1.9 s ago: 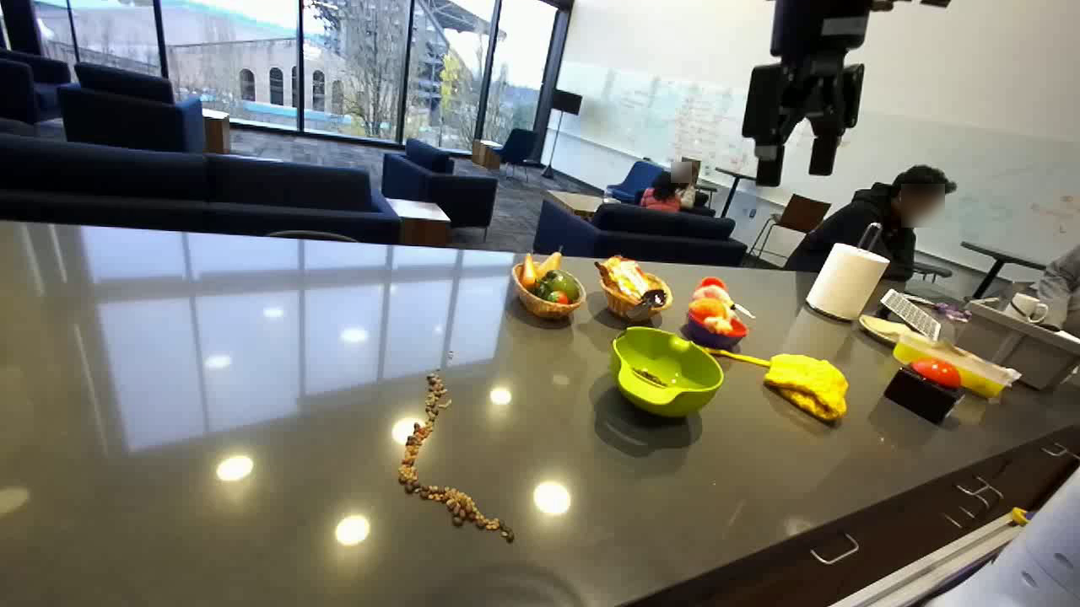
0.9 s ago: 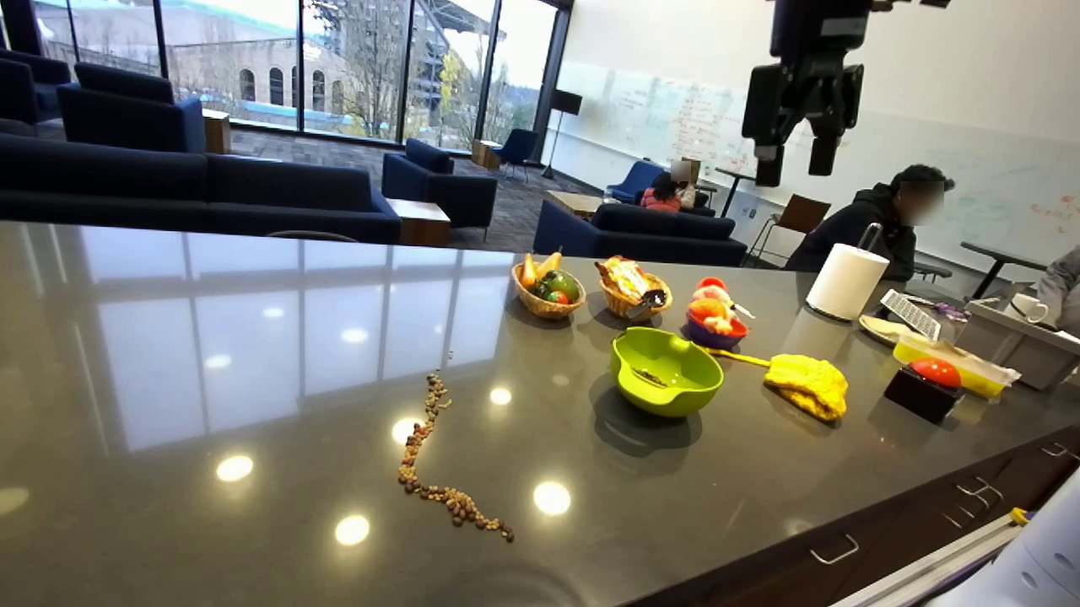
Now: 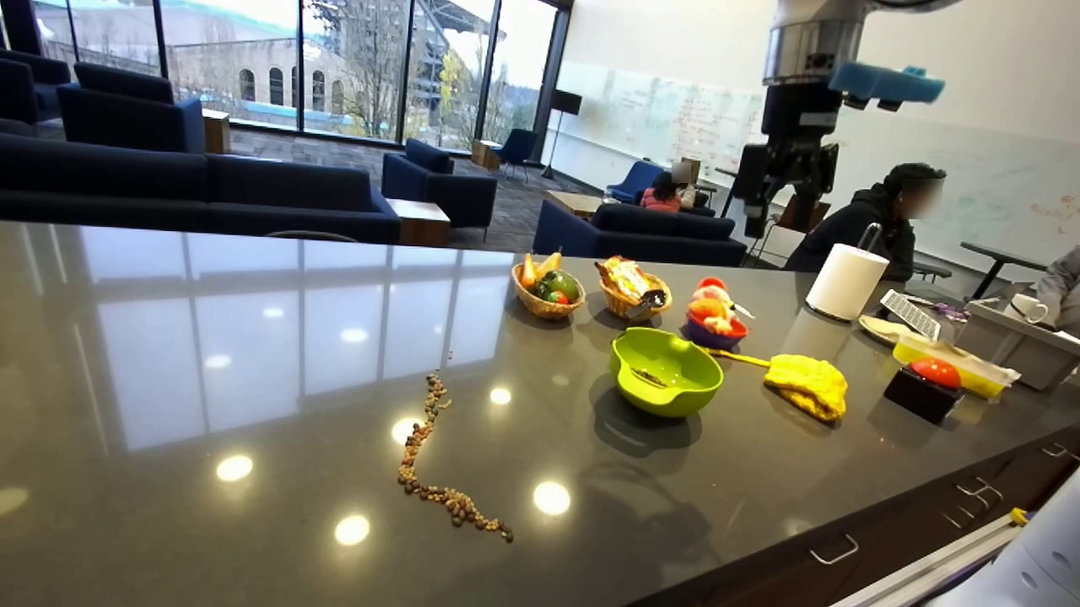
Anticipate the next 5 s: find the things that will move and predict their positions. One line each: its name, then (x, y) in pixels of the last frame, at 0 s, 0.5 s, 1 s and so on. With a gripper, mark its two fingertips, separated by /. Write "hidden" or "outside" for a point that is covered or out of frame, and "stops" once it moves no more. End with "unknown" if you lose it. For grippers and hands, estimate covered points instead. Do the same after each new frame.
gripper: (796, 231)/(754, 238) (811, 271)/(768, 278) (827, 298)/(781, 302) (826, 315)/(780, 315) (837, 320)/(790, 318) (834, 320)/(789, 319) (823, 330)/(780, 329) (817, 341)/(777, 341) (820, 349)/(781, 350) (820, 365)/(782, 367) (817, 384)/(780, 386)

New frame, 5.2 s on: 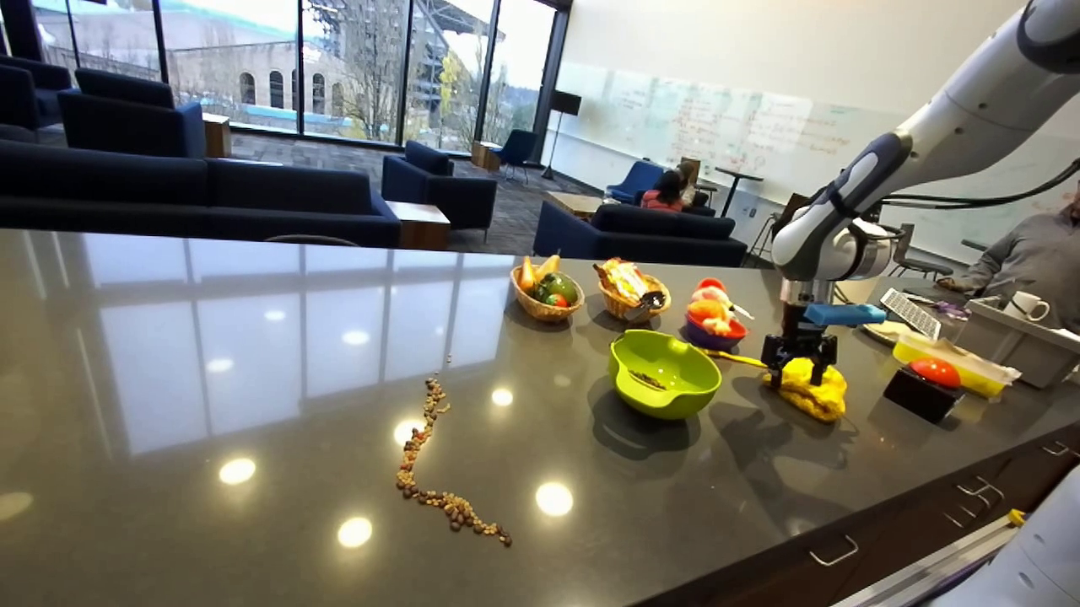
yellow knitted cloth: (807, 386) (807, 386) (807, 386) (808, 385) (798, 374) (793, 356) (785, 340) (783, 320) (795, 314) (793, 322) (786, 331)
gripper: (814, 387)/(777, 389) (796, 384)/(764, 387) (781, 386)/(769, 387) (776, 377)/(774, 377) (789, 340)/(786, 340) (805, 314)/(802, 314) (808, 287)/(805, 287) (822, 255)/(819, 254) (829, 246)/(826, 245) (825, 253)/(822, 252) (816, 259)/(813, 258)

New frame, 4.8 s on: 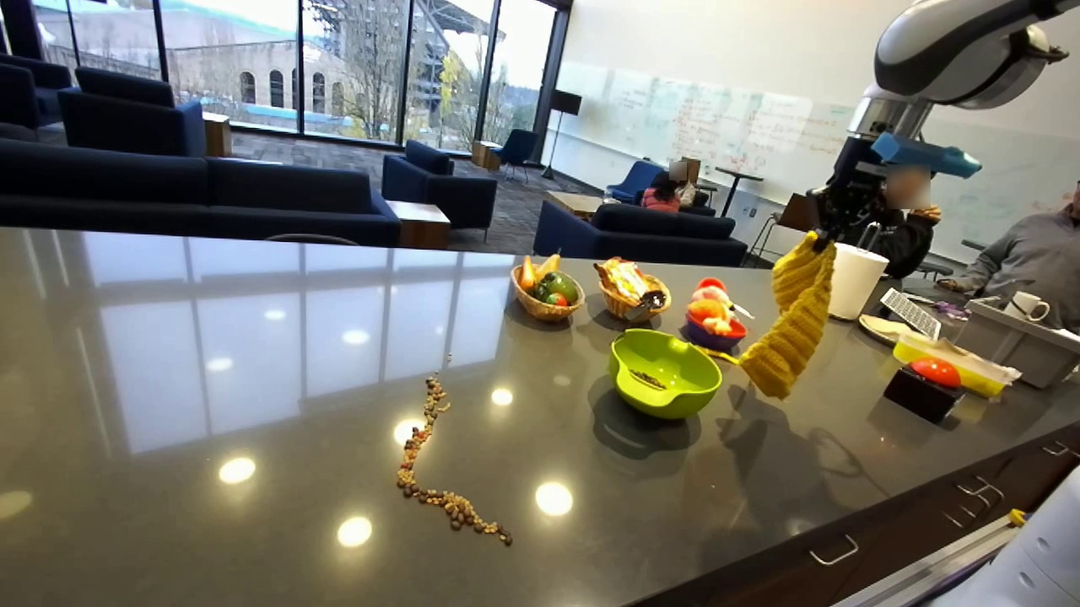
yellow knitted cloth: (791, 325) (778, 340) (785, 349) (806, 377) (806, 391) (802, 401) (798, 410) stops
gripper: (821, 255)/(818, 254) (809, 266)/(806, 266) (813, 283)/(811, 283) (830, 316)/(829, 316) (820, 321)/(819, 320) (822, 311)/(810, 309) (846, 306)/(812, 304) (832, 335)/(792, 330) (832, 352)/(796, 347) (805, 366)/(777, 367) (772, 387)/(748, 393)

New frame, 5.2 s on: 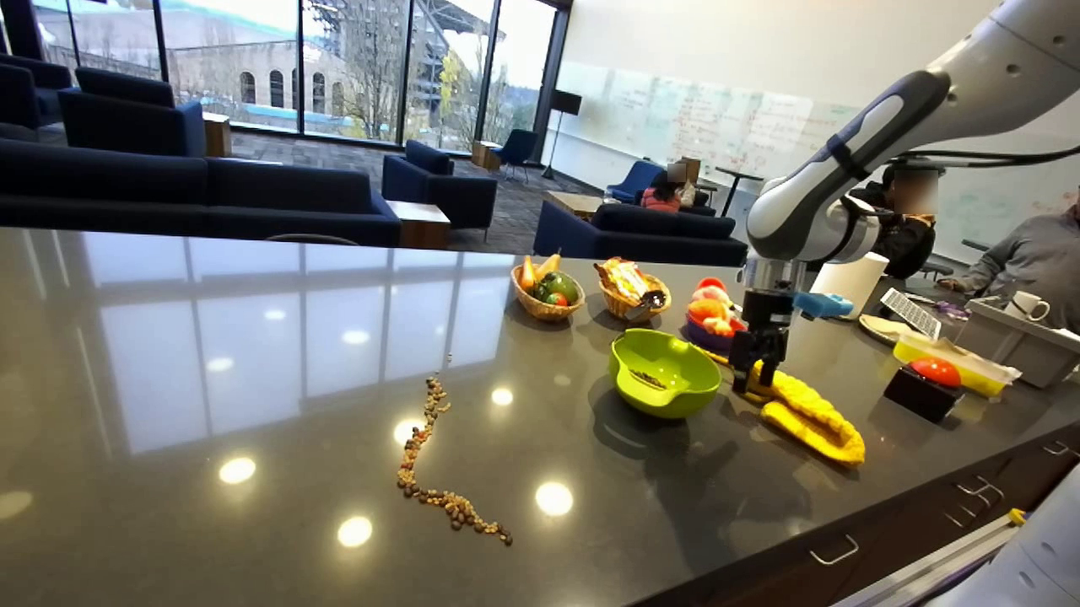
gripper: (763, 388)/(740, 394) (751, 378)/(728, 384) (753, 377)/(728, 384) (772, 372)/(743, 382) (807, 368)/(774, 377) (834, 375)/(796, 382) (837, 376)/(797, 381) (841, 383)/(800, 387) (818, 379)/(792, 380) (809, 362)/(791, 362) (809, 358)/(809, 358)

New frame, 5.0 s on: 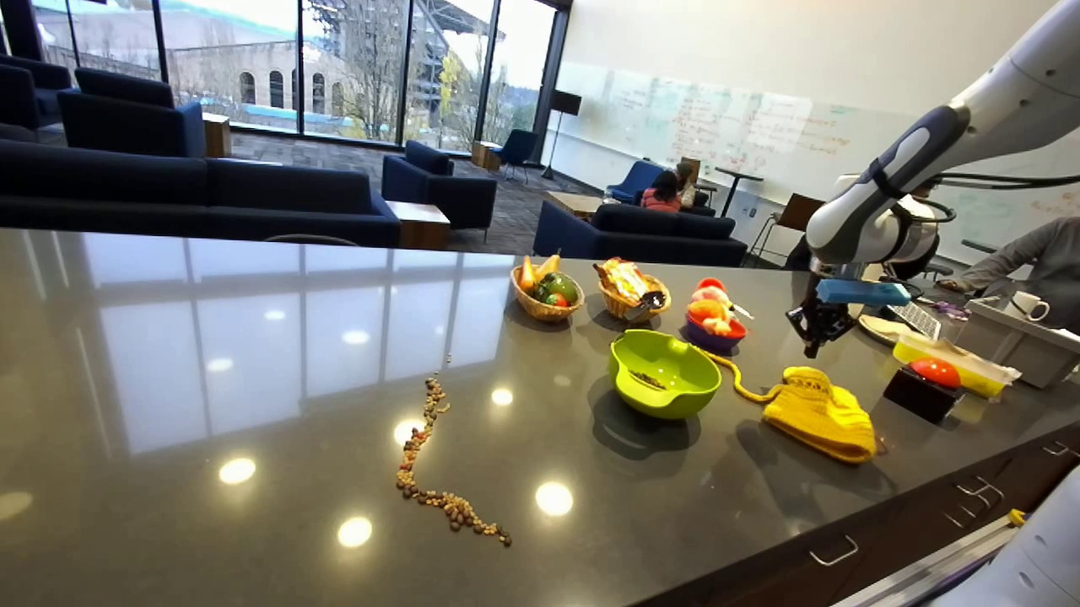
gripper: (809, 358)/(809, 358) (809, 371)/(809, 371) (804, 379)/(804, 379) stops

